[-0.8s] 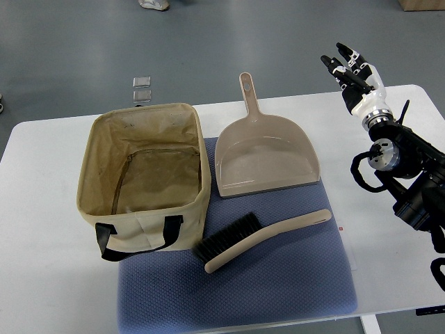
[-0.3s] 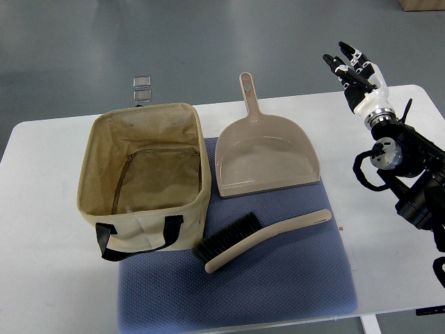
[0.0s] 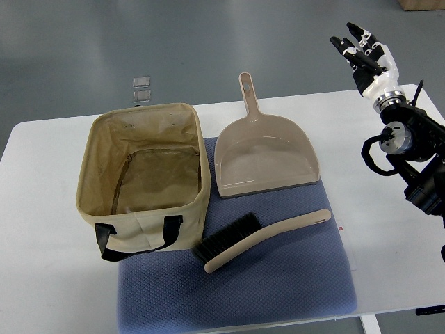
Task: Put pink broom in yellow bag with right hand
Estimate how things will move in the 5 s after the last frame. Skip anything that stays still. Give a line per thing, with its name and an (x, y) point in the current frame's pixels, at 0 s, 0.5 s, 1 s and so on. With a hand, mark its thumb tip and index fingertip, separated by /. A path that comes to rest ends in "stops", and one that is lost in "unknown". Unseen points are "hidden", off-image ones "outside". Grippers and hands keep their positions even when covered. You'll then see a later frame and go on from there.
pink hand broom with black bristles: (256, 238) (256, 238) (256, 238) (256, 238) (256, 238) (256, 238) (256, 238) (256, 238) (254, 239) (254, 246) (259, 224)
right five-fingered robot hand: (344, 52)/(332, 39) (346, 38)/(330, 29) (320, 103)/(301, 84) (300, 166)/(276, 141) (300, 214)/(270, 197) (299, 226)/(270, 208) (298, 231)/(270, 214) (297, 233)/(271, 219) (293, 230)/(272, 220) (288, 227)/(273, 221) (294, 200)/(279, 195)

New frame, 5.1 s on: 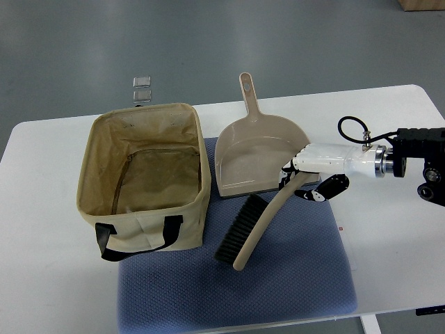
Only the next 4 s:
pink hand broom with black bristles: (261, 218) (282, 155) (277, 82) (205, 92) (169, 136) (155, 168) stops
right five-fingered robot hand: (296, 193)/(281, 188) (323, 134)/(307, 128) (321, 61)/(305, 53) (246, 71)/(232, 63) (208, 111)/(193, 105) (196, 138)/(178, 128) (219, 132)/(198, 116) (267, 112)/(250, 96) (315, 92)/(301, 76)

